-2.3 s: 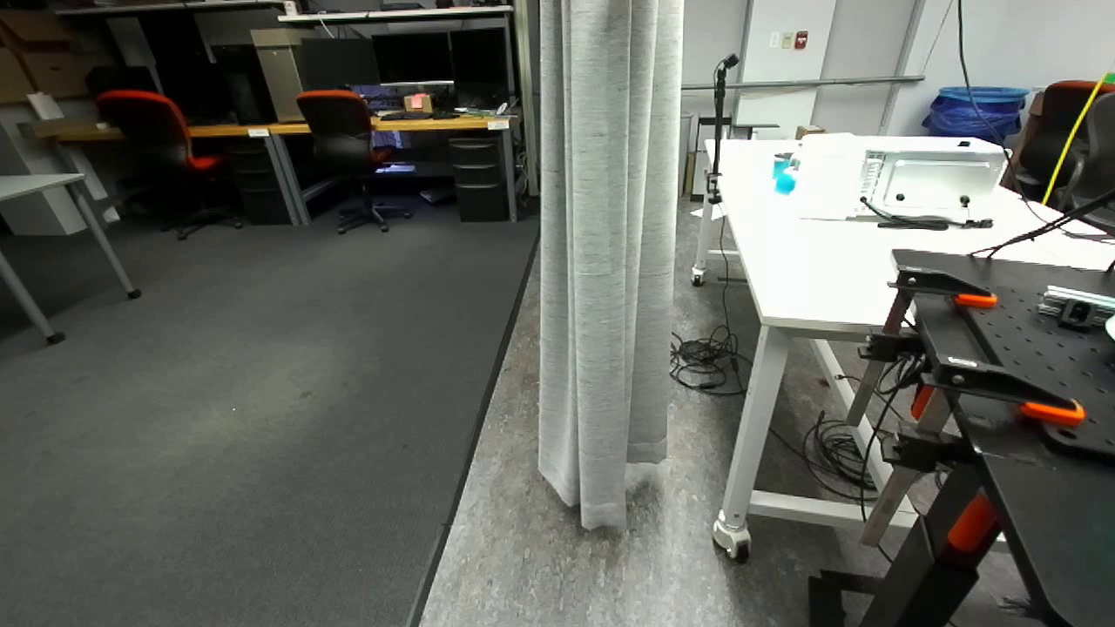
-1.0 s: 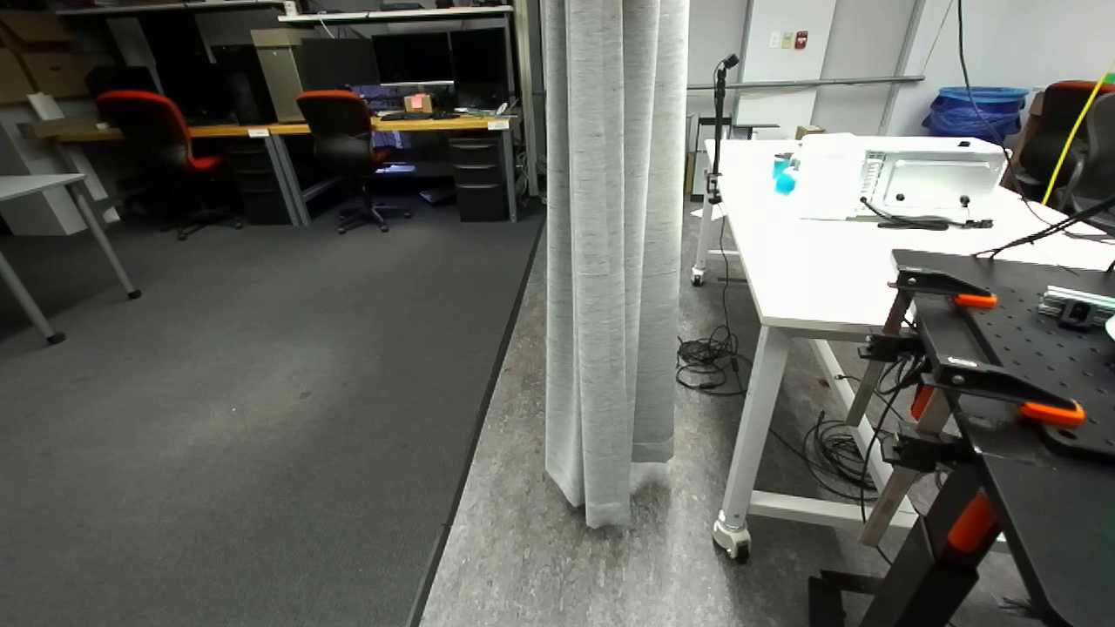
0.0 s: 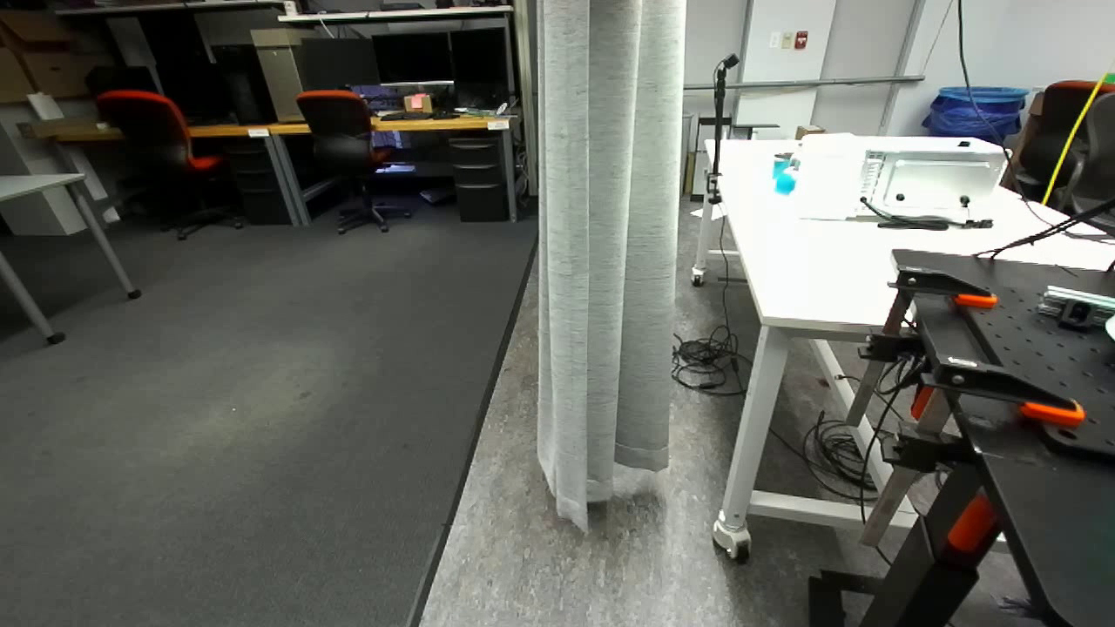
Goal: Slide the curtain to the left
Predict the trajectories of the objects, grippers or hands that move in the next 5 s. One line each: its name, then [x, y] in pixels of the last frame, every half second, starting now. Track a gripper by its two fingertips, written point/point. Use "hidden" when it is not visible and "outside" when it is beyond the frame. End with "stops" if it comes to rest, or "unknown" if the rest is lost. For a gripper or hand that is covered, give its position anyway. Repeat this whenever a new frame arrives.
light gray curtain: [606, 249] [606, 253] [606, 258] [593, 272] [584, 275] [564, 277] [546, 279] [528, 279] [512, 279] [498, 279] [488, 279]

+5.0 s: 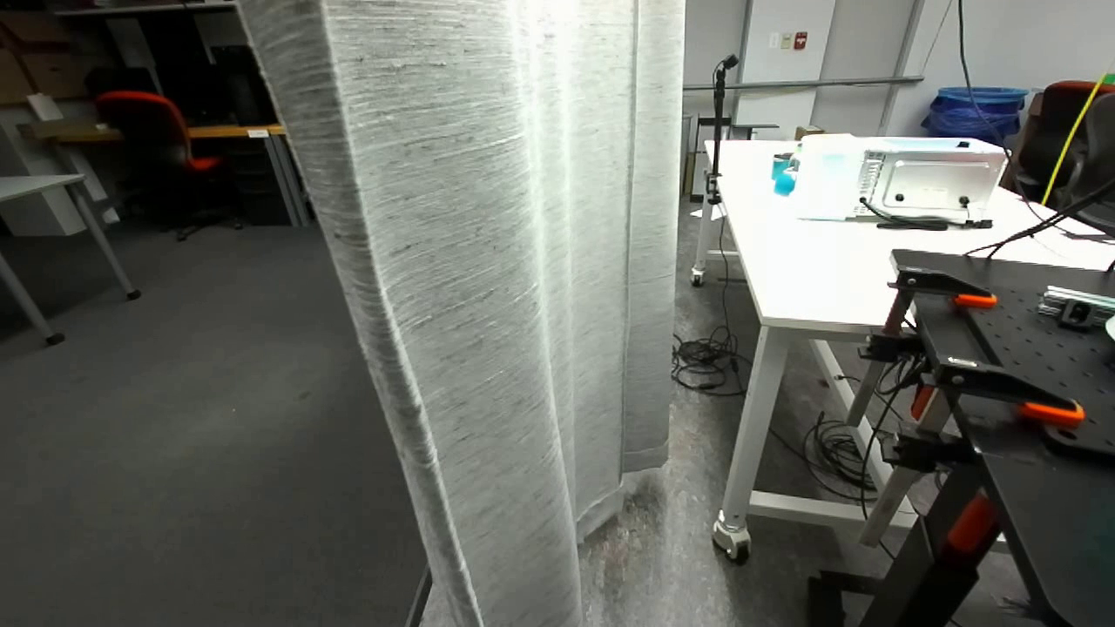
light gray curtain: [488, 279] [502, 279] [515, 279] [542, 279] [578, 279] [605, 284] [606, 286] [609, 291] stops
black robot gripper: outside outside outside outside outside [607, 199]/[736, 355] [613, 239]/[781, 437] [609, 213]/[767, 386] [607, 207]/[761, 374] [605, 207]/[758, 373] [588, 224]/[714, 377]

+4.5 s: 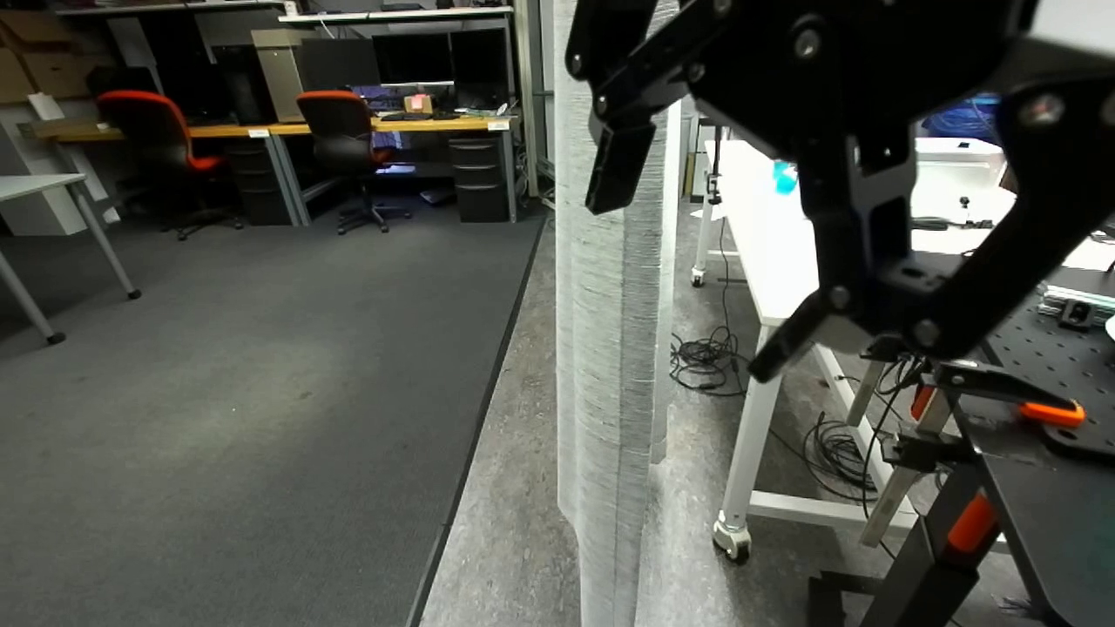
black robot gripper: [605, 207]/[758, 373] [587, 225]/[711, 377] [563, 152]/[648, 268] [538, 57]/[581, 130] [570, 6]/[599, 41] outside outside [645, 0]/[659, 7] [678, 17]/[691, 38] [703, 25]/[715, 56] [704, 17]/[716, 47]

